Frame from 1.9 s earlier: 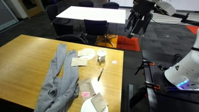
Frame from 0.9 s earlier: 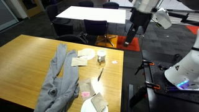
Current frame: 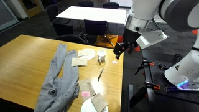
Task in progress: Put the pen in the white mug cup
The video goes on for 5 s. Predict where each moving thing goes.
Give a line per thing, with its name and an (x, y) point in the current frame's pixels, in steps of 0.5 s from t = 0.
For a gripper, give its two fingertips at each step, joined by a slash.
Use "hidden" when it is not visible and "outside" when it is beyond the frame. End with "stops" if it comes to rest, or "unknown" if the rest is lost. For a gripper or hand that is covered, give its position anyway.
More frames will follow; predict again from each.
gripper: (128, 53)/(117, 58) (124, 60)/(111, 62) (123, 65)/(110, 64) (117, 66)/(106, 65) (116, 66)/(105, 65) (116, 66)/(105, 65) (114, 69)/(104, 67) (112, 72)/(102, 70) (110, 73)/(101, 71) (108, 73)/(99, 71) (106, 73)/(97, 71)

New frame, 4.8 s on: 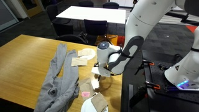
dark pen: (100, 75) (100, 75) (100, 75) (100, 75) (100, 70) (99, 64) (98, 58) (98, 55) hidden hidden hidden
gripper: (107, 73)/(97, 71) (105, 73)/(96, 71) (102, 74)/(99, 73) (101, 74)/(100, 73) (100, 70)/(99, 70) (100, 62)/(99, 63) (98, 55)/(97, 55) (97, 50)/(96, 51) (99, 46)/(98, 46) (101, 43)/(100, 43) (103, 42)/(102, 41)

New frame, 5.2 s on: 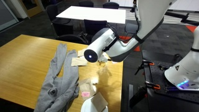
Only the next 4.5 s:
gripper: (104, 41)/(103, 41) (105, 40)/(104, 40) (106, 43)/(105, 43) (106, 47)/(105, 46) (105, 49)/(104, 48) (107, 50)/(102, 50) (107, 50)/(99, 48) (108, 42)/(99, 39) (110, 35)/(100, 32) (112, 33)/(102, 30)

